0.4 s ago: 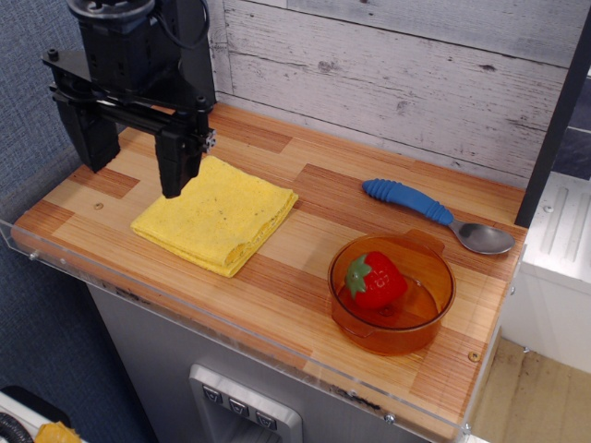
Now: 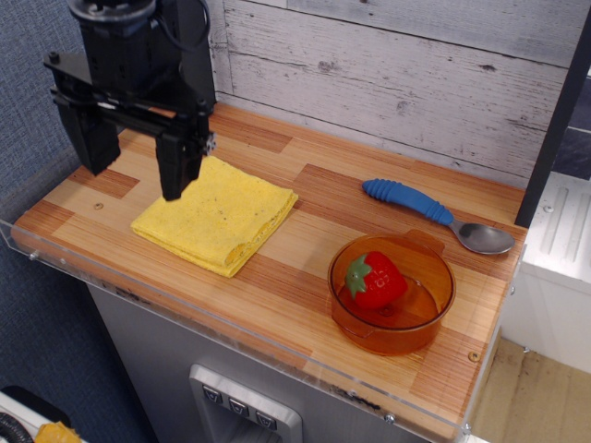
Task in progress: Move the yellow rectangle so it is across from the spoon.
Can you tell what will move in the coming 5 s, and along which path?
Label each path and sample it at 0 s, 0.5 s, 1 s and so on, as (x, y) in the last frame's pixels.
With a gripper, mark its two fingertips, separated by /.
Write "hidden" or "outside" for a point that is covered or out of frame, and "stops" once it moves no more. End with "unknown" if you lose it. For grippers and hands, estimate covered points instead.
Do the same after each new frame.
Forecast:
folded yellow cloth: (215, 215) (215, 215) (215, 215) (215, 215) (215, 214) (213, 207) (210, 186) (215, 168) (221, 150) stops
black gripper: (98, 173)/(173, 197) (132, 178)/(198, 200) (166, 183)/(223, 203) (180, 195)/(231, 214) (179, 206)/(229, 223) (177, 202)/(226, 219) (175, 182)/(223, 198) (181, 164)/(228, 179) (188, 146)/(234, 161) (185, 127)/(233, 141) (177, 98)/(232, 116)

